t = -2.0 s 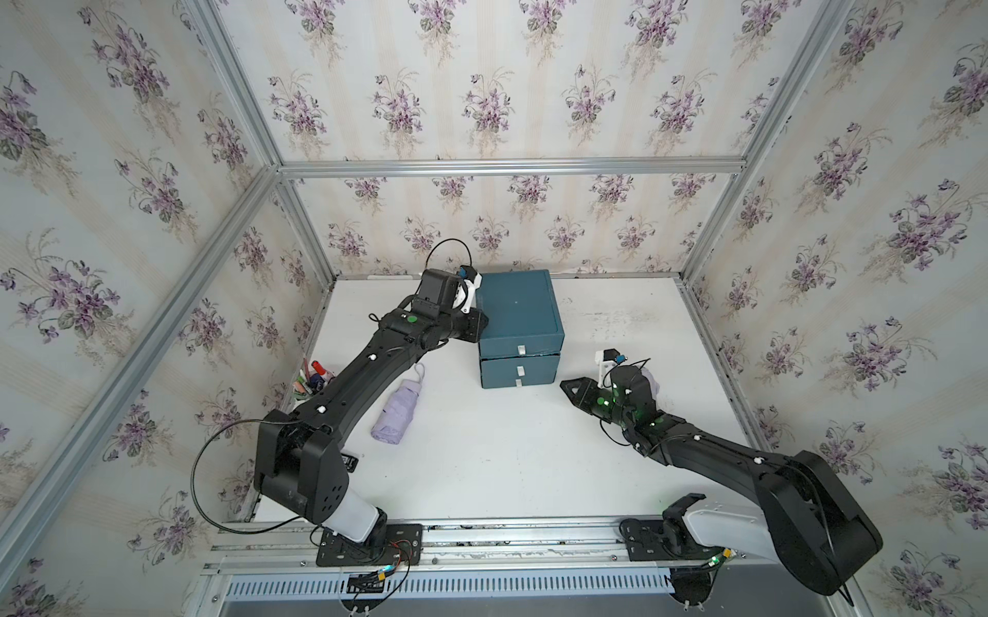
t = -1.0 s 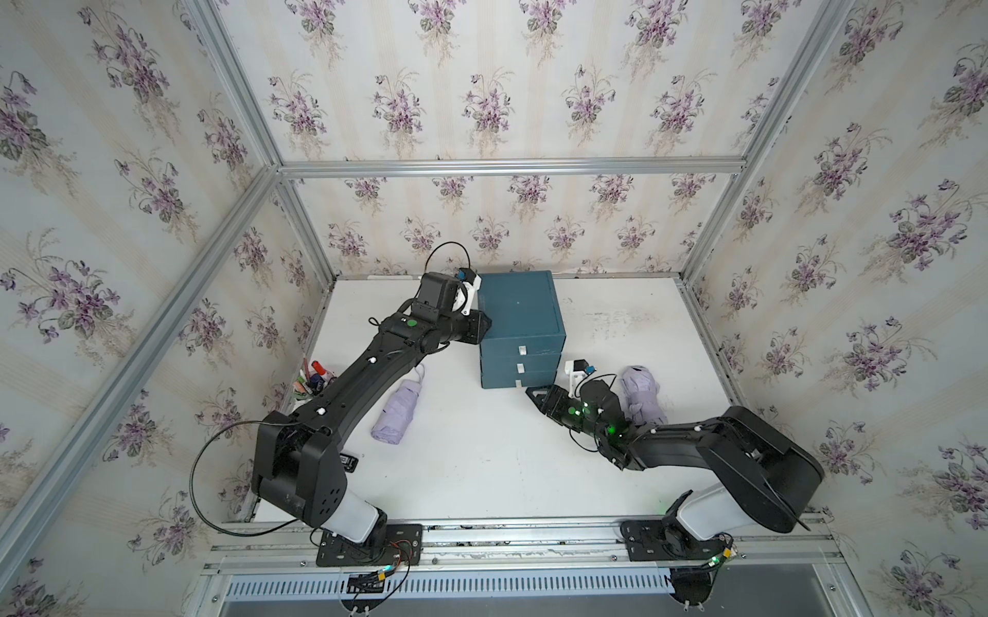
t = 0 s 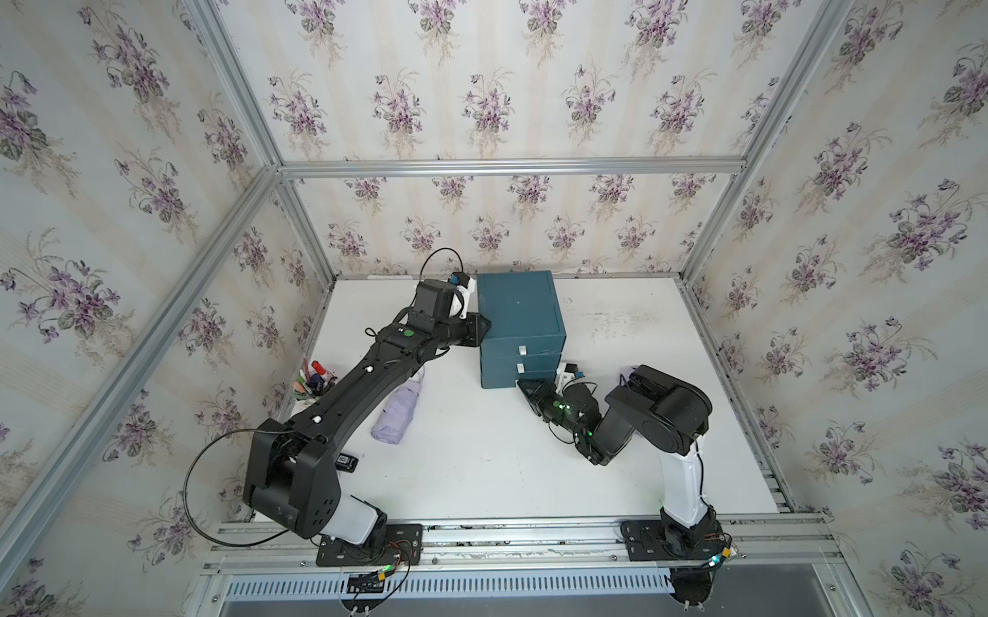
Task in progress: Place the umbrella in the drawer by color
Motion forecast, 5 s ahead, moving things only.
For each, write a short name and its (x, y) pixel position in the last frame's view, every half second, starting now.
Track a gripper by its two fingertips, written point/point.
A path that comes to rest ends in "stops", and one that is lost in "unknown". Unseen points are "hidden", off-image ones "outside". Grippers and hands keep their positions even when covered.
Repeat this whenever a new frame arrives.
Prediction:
teal bottom drawer: (519, 361) (519, 361) (521, 385) (521, 402) (519, 410) stops
robot's left gripper: (479, 330)/(489, 331) (479, 331)/(488, 332) (480, 332)/(488, 331) (482, 330)/(490, 328) (483, 331)/(490, 329) (475, 342)/(491, 335) (431, 337)/(464, 333) (432, 375)/(466, 375) (418, 405)/(452, 401) (420, 414)/(454, 407) (396, 428)/(433, 419)
robot's right gripper: (518, 382)/(521, 387) (518, 384)/(519, 385) (523, 411)/(524, 412) (524, 436)/(525, 437) (520, 445)/(521, 445) (519, 448)/(534, 450) (574, 370)/(597, 376) (559, 413)/(584, 413) (558, 424)/(584, 424) stops

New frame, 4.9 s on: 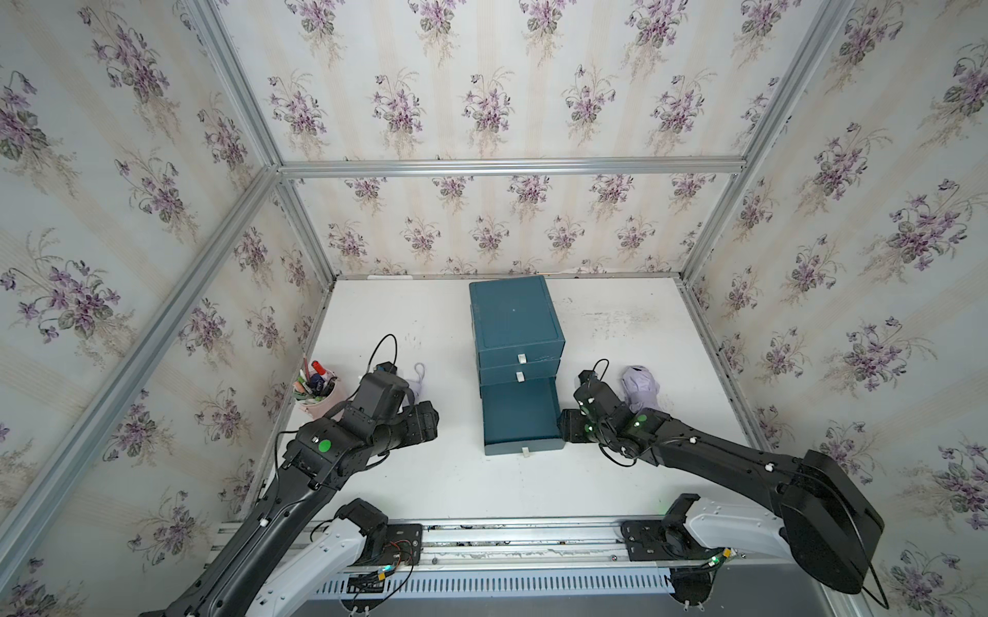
lilac umbrella with strap: (397, 410) (397, 410) (397, 410) (398, 410) (399, 410) (418, 407) (431, 410) stops
ruffled lilac folded umbrella: (642, 400) (642, 400) (642, 400) (642, 400) (642, 400) (642, 400) (642, 400) (634, 396) (613, 391) (602, 394) (598, 394)
robot's left gripper: (401, 424)/(437, 416) (380, 439)/(419, 427) (373, 456)/(412, 434) (368, 438)/(403, 415) (370, 435)/(402, 412) (397, 440)/(419, 424) (410, 429)/(433, 414) (424, 411)/(450, 402) (431, 408)/(456, 399) (438, 405)/(463, 398) (454, 397)/(476, 392)
robot's right gripper: (558, 422)/(581, 422) (558, 425)/(581, 425) (561, 423)/(572, 422) (559, 427)/(572, 427) (567, 399)/(591, 400) (547, 388)/(567, 387) (564, 369)/(587, 371) (637, 390)/(661, 407) (595, 389)/(615, 398) (600, 389)/(626, 400) (590, 400)/(605, 407)

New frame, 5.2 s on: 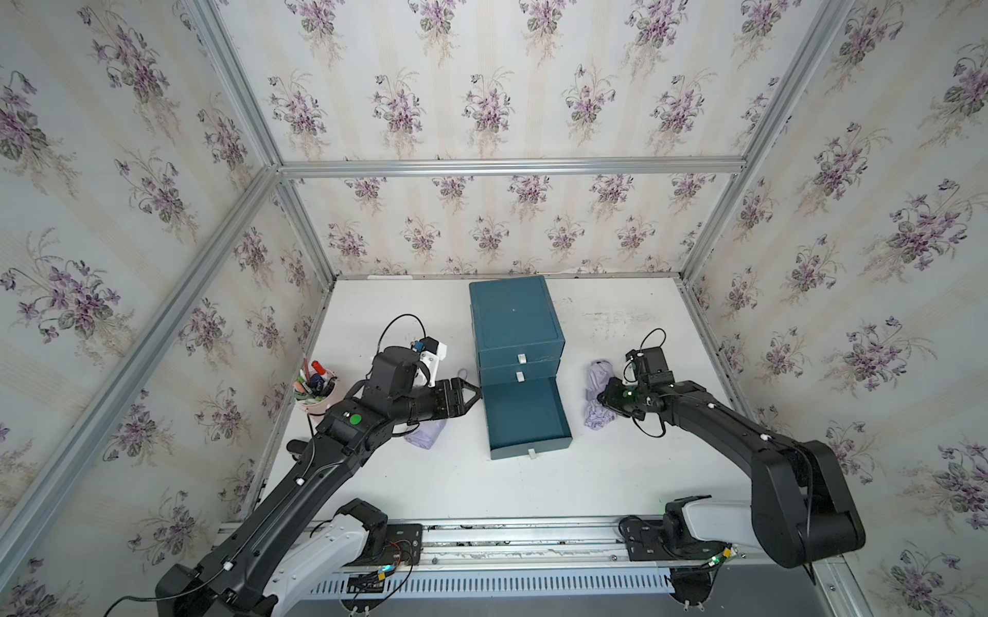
ruffled lilac folded umbrella: (599, 393) (574, 355) (511, 374) (494, 381) (491, 381) (485, 382) (488, 365) (499, 358) (510, 365) (546, 399) (558, 429)
robot's left gripper: (459, 396)/(481, 392) (485, 383)/(506, 385) (495, 384)/(513, 384) (495, 381)/(504, 379) (495, 377)/(499, 375) (490, 377)/(496, 374) (429, 382)/(460, 373) (380, 418)/(420, 406) (386, 420)/(427, 409) (418, 413)/(454, 406) (446, 368)/(484, 364)
robot's right gripper: (599, 399)/(603, 401) (577, 366)/(582, 366) (513, 388)/(516, 386) (496, 397)/(500, 394) (497, 394)/(514, 391) (503, 398)/(506, 398) (502, 377)/(504, 376) (514, 369)/(516, 368) (521, 374)/(524, 375) (566, 403)/(569, 403) (568, 435)/(571, 436)

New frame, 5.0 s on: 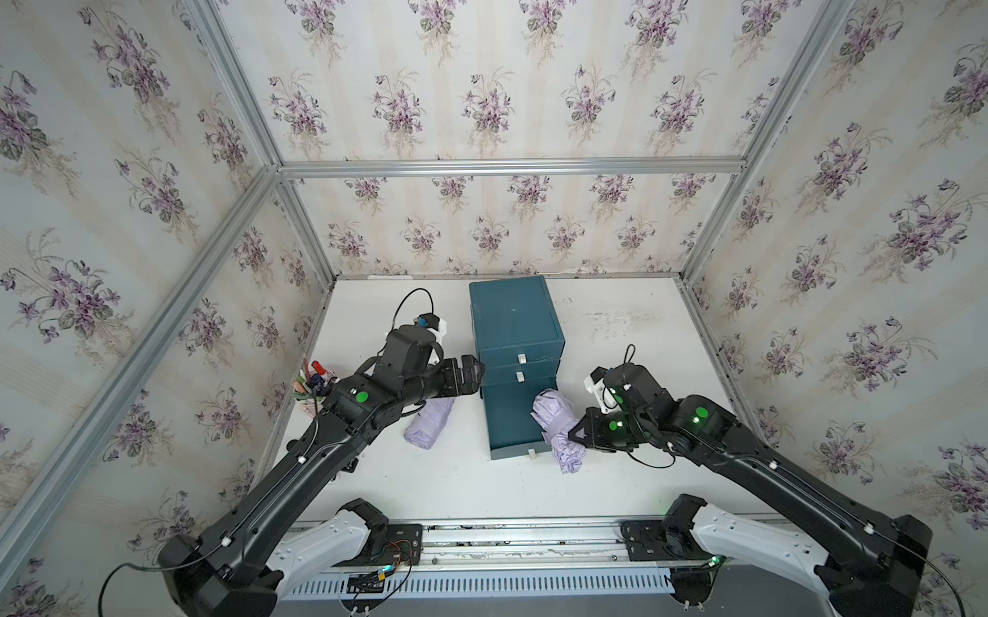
lilac umbrella with strap: (432, 415) (432, 415) (432, 415) (432, 415) (432, 415) (436, 416) (439, 416) (440, 416) (444, 408) (456, 408) (464, 411)
ruffled lilac folded umbrella: (559, 430) (540, 416) (534, 409) stops
robot's left gripper: (445, 372)/(483, 368) (449, 345)/(488, 342) (446, 354)/(484, 351) (434, 369)/(473, 367) (397, 410)/(436, 397) (411, 428)/(437, 416) (420, 422)/(438, 411) (423, 423)/(435, 416) (432, 416)/(434, 415) (447, 414)/(447, 413) (454, 416)/(454, 416)
robot's right gripper: (570, 436)/(573, 437) (548, 419)/(551, 420) (543, 411)/(547, 412) (544, 413)/(560, 417) (545, 409)/(565, 411) (537, 433)/(547, 433) (514, 434)/(524, 433) (503, 443)/(514, 441) (487, 441)/(507, 436) (463, 433)/(484, 427) (474, 434)/(489, 432)

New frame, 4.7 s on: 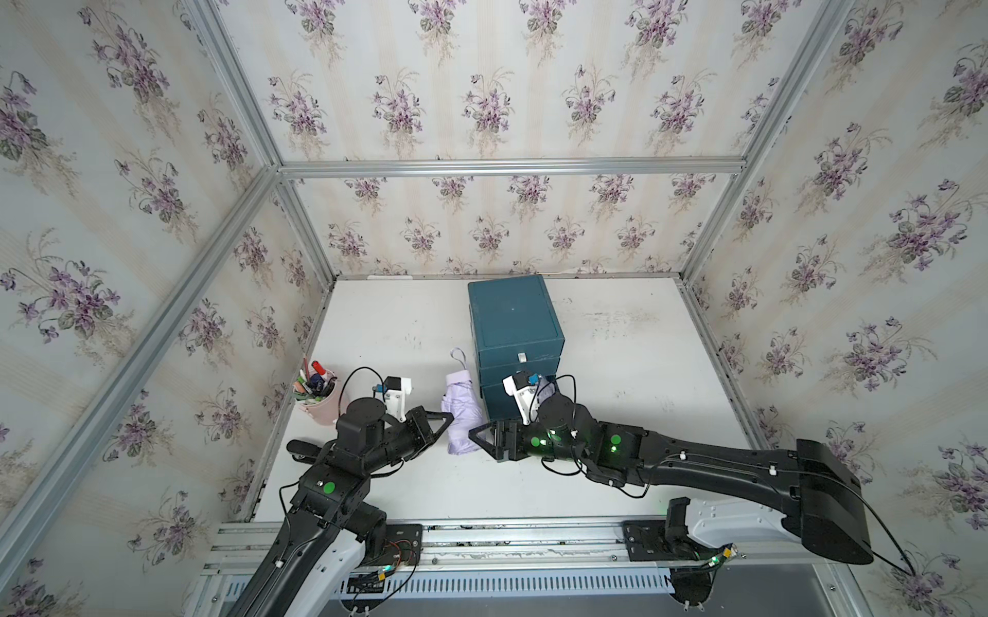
lilac umbrella with strap: (463, 412) (465, 410) (465, 409) (471, 409) (498, 415) (527, 429) (514, 423) (505, 415) (510, 410) stops
robot's left gripper: (452, 417)/(452, 416) (454, 415)/(455, 415) (455, 414)/(455, 414) (457, 414)/(458, 413) (440, 411)/(460, 400) (445, 375)/(475, 372) (445, 373)/(475, 373) (445, 383)/(475, 384) (444, 392)/(473, 391) (445, 398)/(473, 397) (446, 400)/(475, 398)
robot's right gripper: (470, 434)/(491, 430) (471, 434)/(486, 433) (471, 430)/(487, 430) (479, 431)/(481, 431) (512, 429)/(516, 429) (540, 442)/(544, 444) (520, 428)/(525, 430) (515, 420)/(519, 422) (519, 412)/(522, 414) (522, 413)/(525, 416) (508, 414)/(519, 421)

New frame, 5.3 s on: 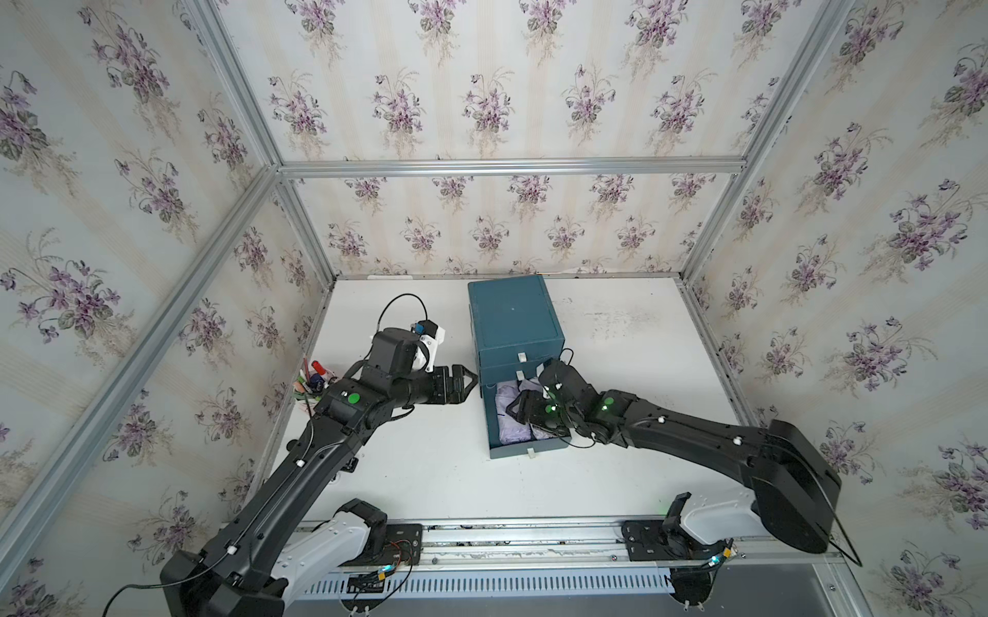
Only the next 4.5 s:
teal bottom drawer: (526, 418) (526, 418) (526, 418) (526, 416) (526, 415) (523, 405) (520, 388) (519, 375) stops
lilac umbrella with strap: (511, 412) (511, 412) (511, 412) (511, 412) (511, 411) (509, 398) (505, 381) (503, 370) hidden hidden
ruffled lilac folded umbrella: (540, 409) (540, 409) (540, 409) (540, 407) (540, 406) (538, 395) (535, 380) (534, 369) hidden hidden
robot's left gripper: (445, 379)/(476, 379) (452, 332)/(486, 331) (470, 327)/(494, 327) (472, 322)/(489, 323) (477, 317)/(481, 317) (480, 314)/(480, 314) (480, 314)/(480, 314) (480, 315)/(480, 316) (480, 317)/(480, 317) (450, 320)/(477, 326)
robot's right gripper: (507, 411)/(527, 419) (536, 469)/(563, 466) (520, 462)/(549, 458) (522, 452)/(537, 450) (529, 451)/(531, 450) (524, 435)/(526, 434) (504, 414)/(526, 410) (489, 402)/(519, 393) (486, 398)/(519, 386) (564, 361)/(607, 363)

